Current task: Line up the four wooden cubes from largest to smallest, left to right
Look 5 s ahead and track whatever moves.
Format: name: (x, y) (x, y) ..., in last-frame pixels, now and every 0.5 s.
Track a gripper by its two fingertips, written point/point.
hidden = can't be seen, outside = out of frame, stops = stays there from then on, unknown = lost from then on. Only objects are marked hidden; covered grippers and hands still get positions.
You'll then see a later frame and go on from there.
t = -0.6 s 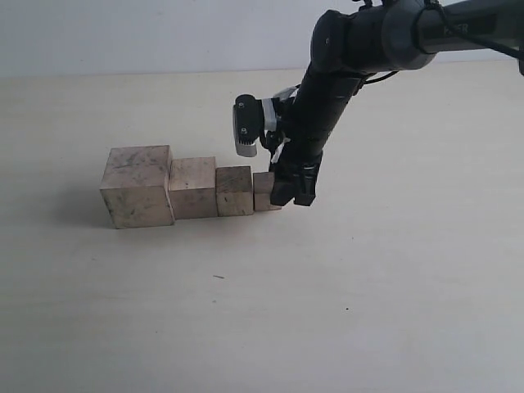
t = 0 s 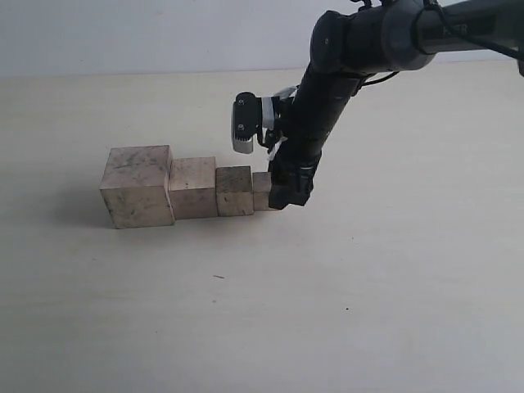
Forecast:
robot's right gripper: (275, 208)/(274, 177) (302, 179)/(312, 146) (297, 194)/(310, 164) (284, 198)/(300, 170) (284, 199)/(301, 171) (289, 198)/(305, 169) (308, 160)/(328, 146) (281, 134)/(281, 134) (276, 148)/(277, 148) (328, 39)/(328, 39) outside

